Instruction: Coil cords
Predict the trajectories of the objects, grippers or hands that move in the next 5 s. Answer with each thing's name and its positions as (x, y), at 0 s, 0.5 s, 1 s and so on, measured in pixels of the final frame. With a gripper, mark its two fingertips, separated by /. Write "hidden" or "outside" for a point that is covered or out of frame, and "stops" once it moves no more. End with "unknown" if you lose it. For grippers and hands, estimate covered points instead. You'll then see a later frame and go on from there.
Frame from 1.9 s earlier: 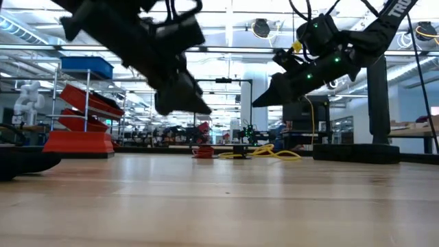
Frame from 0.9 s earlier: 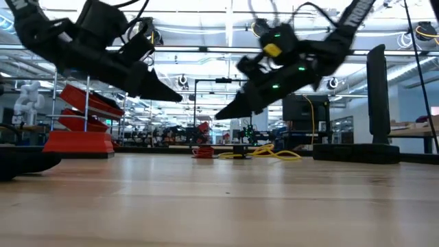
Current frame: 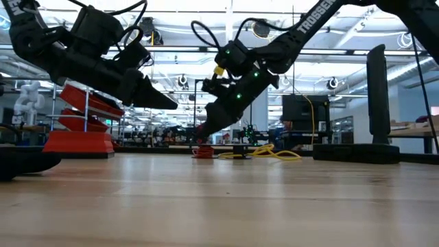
black spool with white labels: (204, 152) (204, 152) (212, 151) (220, 147) (226, 144) (228, 144) (225, 144) (222, 143) (217, 139) (217, 122) (219, 111)
red wire: (204, 152) (204, 152) (211, 151) (217, 146) (222, 143) (223, 143) (222, 142) (225, 139) (222, 134) (221, 117) (222, 108)
empty black spool: (239, 152) (239, 152) (241, 152) (245, 152) stops
robot's left gripper: (175, 107)/(177, 107) (175, 108)/(175, 108) (173, 114)/(172, 114) (173, 114)/(172, 114) (173, 114)/(173, 113) (173, 114)/(173, 113) (173, 114)/(173, 113) (173, 114)/(173, 113) (178, 106)/(179, 102) (204, 124)/(207, 123) (218, 118)/(218, 117)
robot's right gripper: (201, 136)/(206, 134) (202, 150)/(206, 148) (208, 147)/(210, 146) (223, 131)/(224, 131) (225, 128)/(225, 128) (234, 136)/(234, 136) (228, 135)/(228, 135) (232, 147)/(232, 147) (228, 143)/(228, 143) (229, 127)/(229, 127) (230, 115)/(230, 115)

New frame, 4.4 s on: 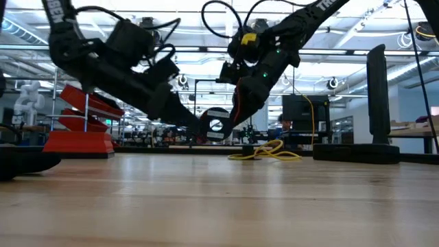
black spool with white labels: (216, 124) (219, 111) (220, 108) (224, 89) (225, 69) (226, 44) (226, 29) (226, 29) (227, 30) (233, 35) (242, 37)
red wire: (220, 119) (223, 107) (220, 114) (213, 102) (216, 84) (218, 62) (218, 48) (218, 48) (219, 49) (223, 54) (232, 56)
robot's left gripper: (197, 125)/(201, 125) (218, 118)/(219, 115) (219, 116)/(218, 116) (225, 96)/(225, 95) (227, 84)/(226, 83) (229, 50)/(227, 47) (231, 41)/(229, 37) (231, 39)/(229, 34) (232, 43)/(230, 37) (231, 64)/(233, 59) (229, 70)/(232, 64)
robot's right gripper: (227, 129)/(227, 129) (229, 117)/(229, 117) (232, 114)/(232, 114) (236, 81)/(236, 82) (259, 70)/(257, 74) (261, 23)/(257, 29) (250, 17)/(246, 24) (228, 18)/(227, 22) (228, 21)/(227, 21) (231, 25)/(231, 25) (238, 21)/(238, 21)

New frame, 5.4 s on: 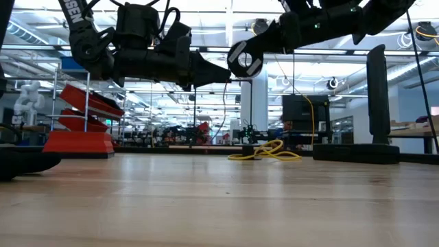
black spool with white labels: (245, 60) (256, 84) (250, 67) (267, 62) (289, 89) (289, 72) (289, 56) (292, 53) (283, 50) (277, 48) (276, 47)
red wire: (236, 75) (242, 88) (241, 81) (241, 93) (246, 73) (241, 92) (237, 111) (251, 120) stops
robot's left gripper: (230, 75)/(230, 74) (228, 75)/(228, 75) (241, 73)/(241, 73) (217, 102)/(217, 102) (219, 40)/(219, 40) (219, 30)/(219, 30) (213, 112)/(213, 112) (205, 121)/(208, 128) (235, 53)/(244, 49) (250, 64)/(260, 61) (253, 62)/(260, 60)
robot's right gripper: (242, 47)/(242, 47) (251, 73)/(251, 73) (249, 57)/(249, 57) (264, 52)/(264, 52) (283, 79)/(283, 79) (282, 73)/(282, 73) (284, 46)/(284, 46) (290, 45)/(290, 45) (281, 42)/(281, 42) (274, 39)/(274, 39) (274, 39)/(274, 39)

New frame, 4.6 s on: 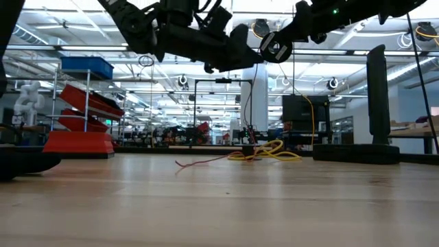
black spool with white labels: (276, 47) (276, 47) (277, 49) (279, 55) (280, 57) (279, 55) (281, 59) (281, 60) (284, 64) stops
red wire: (248, 120) (248, 120) (249, 120) (250, 120) (246, 121) (237, 123) (245, 111) (248, 119) (241, 109) (240, 88) (238, 112)
robot's left gripper: (254, 63)/(263, 59) (254, 62)/(259, 59) (262, 67)/(267, 66) (260, 68)/(260, 68) (276, 47)/(276, 47) (245, 100)/(245, 100) (258, 42)/(258, 42) (259, 90)/(259, 90) (233, 82)/(233, 82) (236, 12)/(236, 12) (244, 63)/(244, 63)
robot's right gripper: (274, 39)/(274, 39) (274, 39)/(274, 39) (274, 40)/(274, 40) (275, 45)/(275, 45) (277, 49)/(277, 49) (276, 45)/(276, 45) (278, 50)/(278, 50) (278, 50)/(278, 50) (280, 55)/(280, 55) stops

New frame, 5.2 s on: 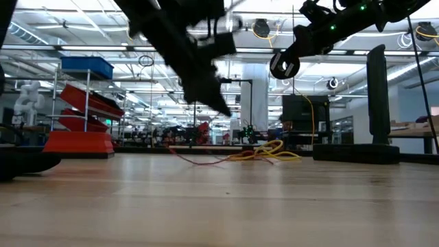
black spool with white labels: (285, 65) (286, 55) (288, 46) (286, 41) (283, 43) (285, 54) (285, 60) (283, 58) (286, 63) (289, 67) (283, 53)
red wire: (237, 135) (241, 137) (245, 139) (246, 140) (244, 140) (243, 136) (245, 136) (246, 139) (246, 133) (247, 127) (241, 132)
robot's left gripper: (230, 114)/(230, 114) (233, 96)/(237, 102) (255, 36)/(265, 32) (260, 67)/(273, 65) (265, 69)/(273, 66) (264, 59)/(264, 58) (280, 44)/(280, 44) (263, 99)/(263, 99) (252, 73)/(252, 73) (264, 43)/(264, 43) (258, 65)/(258, 65)
robot's right gripper: (282, 57)/(282, 57) (285, 49)/(285, 49) (286, 37)/(286, 37) (284, 29)/(284, 29) (279, 37)/(279, 37) (282, 48)/(282, 48) (282, 47)/(282, 47) (279, 45)/(279, 45) (285, 61)/(285, 61) (294, 73)/(294, 73) (275, 37)/(275, 37)

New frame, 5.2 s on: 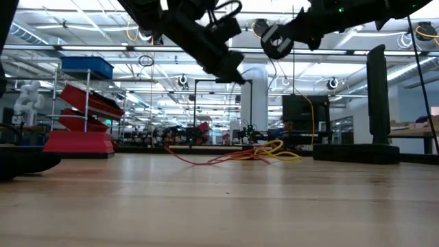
black spool with white labels: (277, 42) (298, 83) (294, 70) (276, 41) (279, 48) (281, 55) (282, 57) (280, 53) (279, 52) (276, 54) (274, 56)
red wire: (237, 137) (233, 128) (233, 128) (228, 134) (230, 136) (231, 138) (232, 139) (235, 140) stops
robot's left gripper: (243, 81)/(243, 81) (234, 56)/(234, 56) (243, 41)/(243, 41) (216, 95)/(216, 96) (237, 75)/(243, 76) (213, 101)/(216, 105) (222, 99)/(218, 94) (262, 53)/(272, 40) (275, 59)/(284, 47) (276, 61)/(281, 54) (280, 55)/(280, 54)
robot's right gripper: (274, 35)/(274, 35) (293, 76)/(293, 76) (286, 57)/(286, 57) (274, 33)/(274, 33) (275, 38)/(275, 38) (278, 47)/(278, 47) (279, 50)/(279, 50) (277, 45)/(277, 45) (276, 44)/(276, 44) (274, 45)/(274, 45) (271, 50)/(271, 50)

